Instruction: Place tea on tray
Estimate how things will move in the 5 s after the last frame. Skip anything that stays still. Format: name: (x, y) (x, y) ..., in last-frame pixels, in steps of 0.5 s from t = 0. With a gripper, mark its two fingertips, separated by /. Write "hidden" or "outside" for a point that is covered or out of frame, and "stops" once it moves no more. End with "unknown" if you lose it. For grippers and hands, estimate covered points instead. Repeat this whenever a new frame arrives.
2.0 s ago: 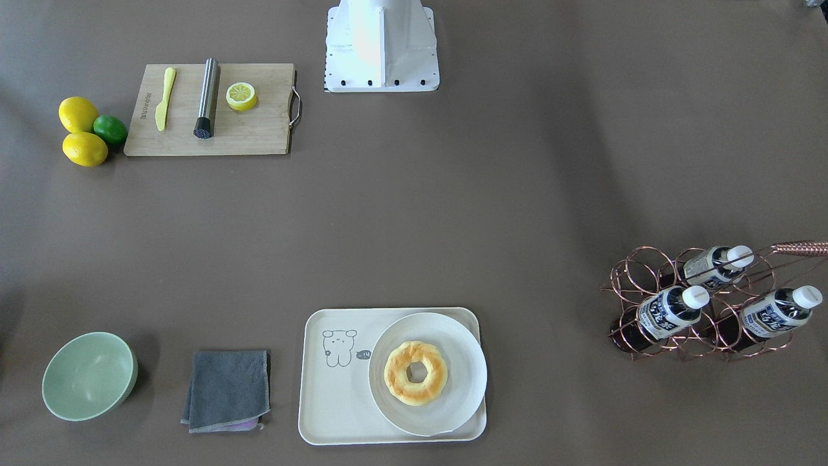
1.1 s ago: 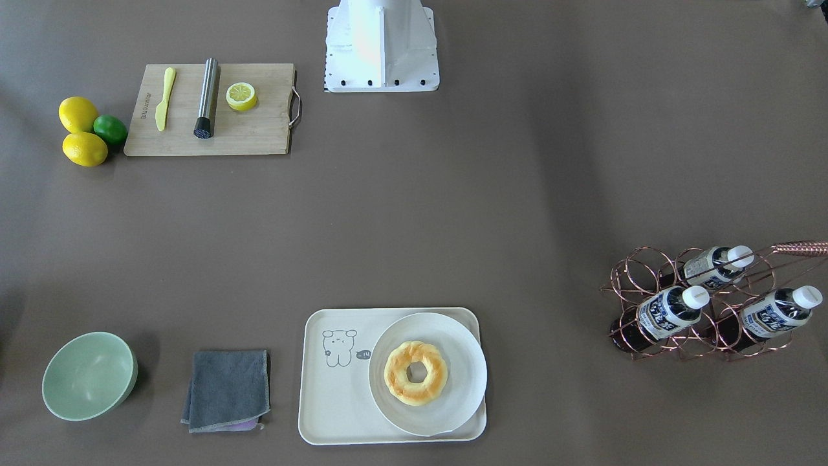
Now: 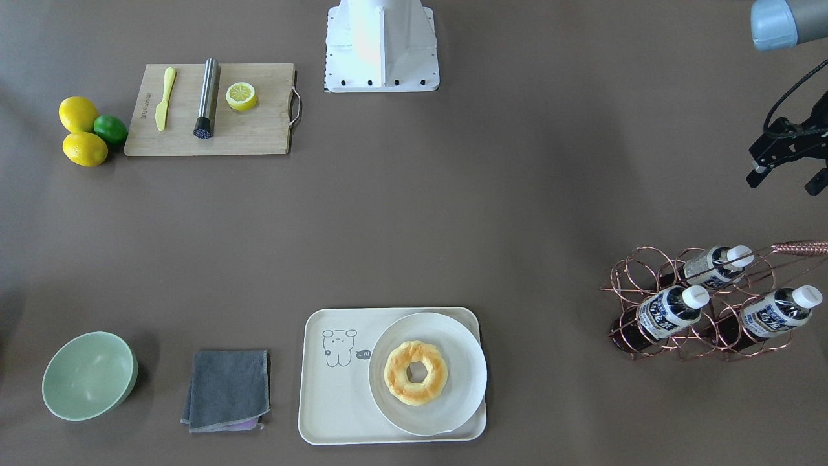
dark tea bottle with white cap: (704, 271) (704, 271) (704, 271) (704, 271) (710, 267) (719, 262) (728, 257) (746, 235) (670, 201) (562, 167) (501, 168)
robot's left gripper: (808, 192)/(752, 184) (769, 231)/(714, 224) (763, 256)/(711, 249) (753, 259)/(716, 254) (744, 259)/(722, 256) (749, 254)/(728, 250) (775, 241)/(754, 237) (809, 214)/(788, 210) (757, 162)/(736, 157) (593, 135)/(571, 133) (449, 136)/(429, 136)

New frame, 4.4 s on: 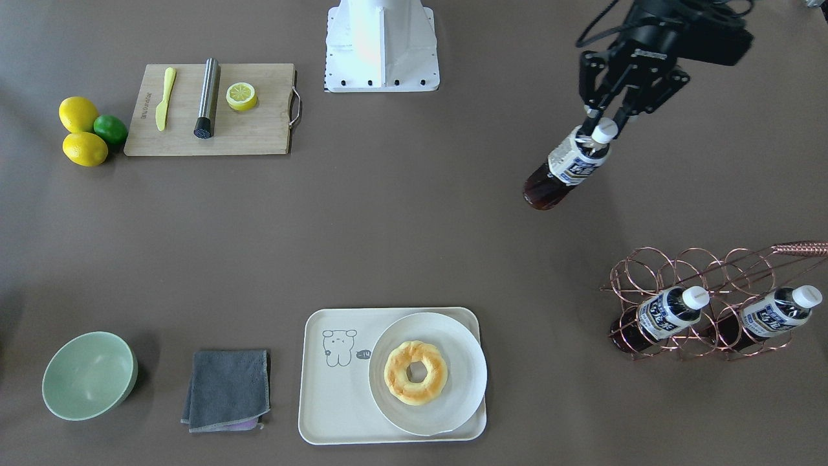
dark tea bottle with white cap: (568, 167) (508, 168) (447, 169) (389, 170) stops
robot's left gripper: (613, 137)/(592, 134) (459, 134)/(439, 134) (408, 140)/(389, 140) (400, 143)/(381, 144) (400, 144)/(381, 144) (401, 143)/(379, 143) (419, 133)/(367, 132) (484, 147)/(429, 146) (600, 177)/(542, 171) (719, 196)/(660, 184) (765, 201)/(707, 188)
robot's right gripper: outside outside outside outside outside outside outside outside (153, 143)/(99, 161) (296, 122)/(244, 135) (374, 109)/(323, 121)

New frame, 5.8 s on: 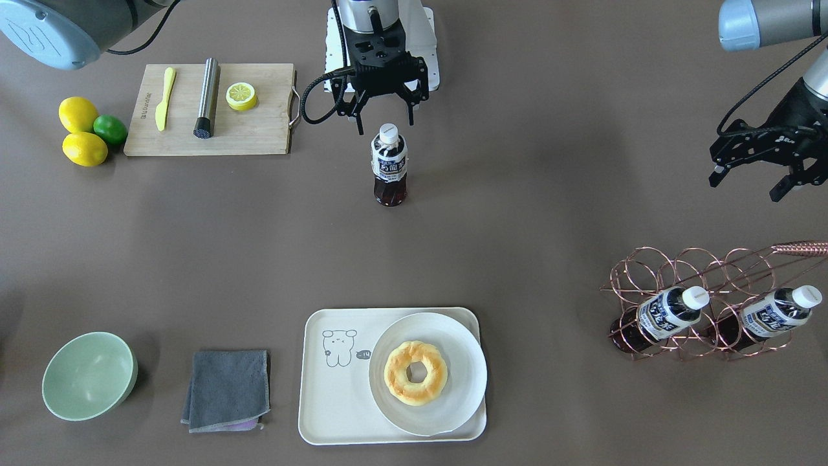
dark tea bottle with white cap: (389, 170) (389, 170) (384, 188) (369, 237) (354, 285) (339, 331) (330, 361) stops
robot's left gripper: (771, 198)/(714, 184) (771, 197)/(714, 183) (772, 198)/(714, 184) (785, 185)/(729, 170) (820, 143)/(769, 127) outside/(781, 118) outside/(786, 115) outside/(787, 112) outside/(787, 108) (824, 121)/(778, 104) outside/(791, 117)
robot's right gripper: (410, 122)/(364, 132) (406, 131)/(374, 137) (399, 135)/(381, 138) (380, 158)/(359, 163) (361, 254)/(337, 258) (340, 329)/(316, 334) (338, 348)/(315, 353) (337, 347)/(314, 352) (342, 343)/(314, 349) (324, 327)/(262, 341) (152, 285)/(77, 301)

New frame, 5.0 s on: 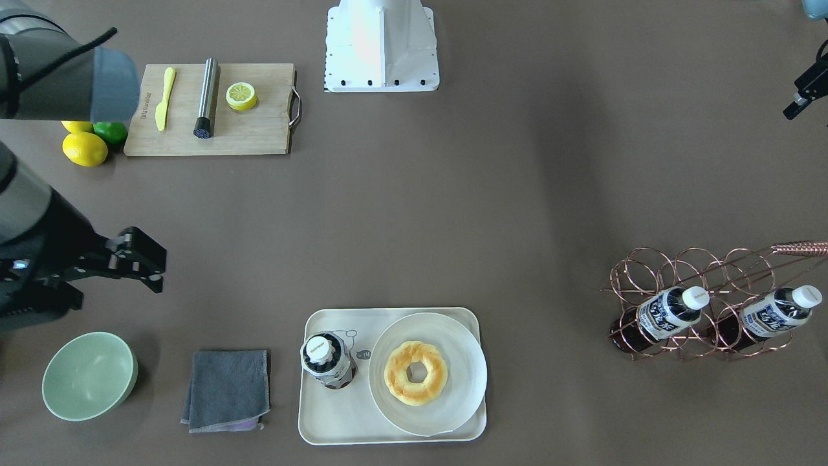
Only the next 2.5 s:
robot's left gripper: outside/(791, 116) outside outside outside stops
robot's right gripper: (158, 287)/(83, 303) outside outside outside stops

